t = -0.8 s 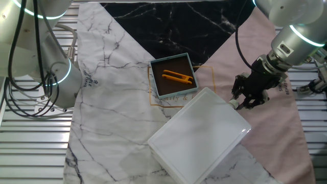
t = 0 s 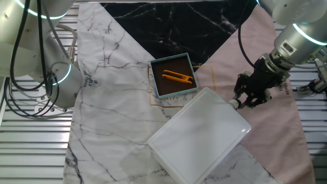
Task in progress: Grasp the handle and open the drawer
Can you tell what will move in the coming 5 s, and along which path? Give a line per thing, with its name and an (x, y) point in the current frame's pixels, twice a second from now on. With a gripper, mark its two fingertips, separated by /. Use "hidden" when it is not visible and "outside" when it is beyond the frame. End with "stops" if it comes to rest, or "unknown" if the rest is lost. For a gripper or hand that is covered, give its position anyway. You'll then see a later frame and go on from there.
white drawer with black knob: (202, 134) (204, 133) (205, 132) (207, 130) (208, 128) (211, 126) (213, 124) (215, 122) (217, 120) (218, 119) (219, 118)
gripper: (236, 103)/(240, 107) (237, 101)/(241, 106) (239, 100)/(243, 104) (240, 97)/(244, 101) (242, 96)/(245, 100) (244, 94)/(248, 98) (246, 91)/(250, 95) (247, 89)/(251, 93) (250, 87)/(253, 91) stops

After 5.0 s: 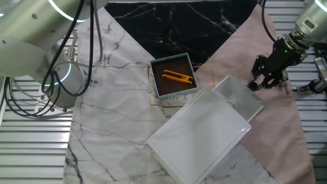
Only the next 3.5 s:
gripper: (251, 85)/(255, 89) (251, 86)/(255, 90) (249, 85)/(254, 91) (248, 77)/(262, 93) (242, 74)/(257, 91) (234, 73)/(248, 91) (224, 74)/(233, 89) (221, 73)/(231, 87)

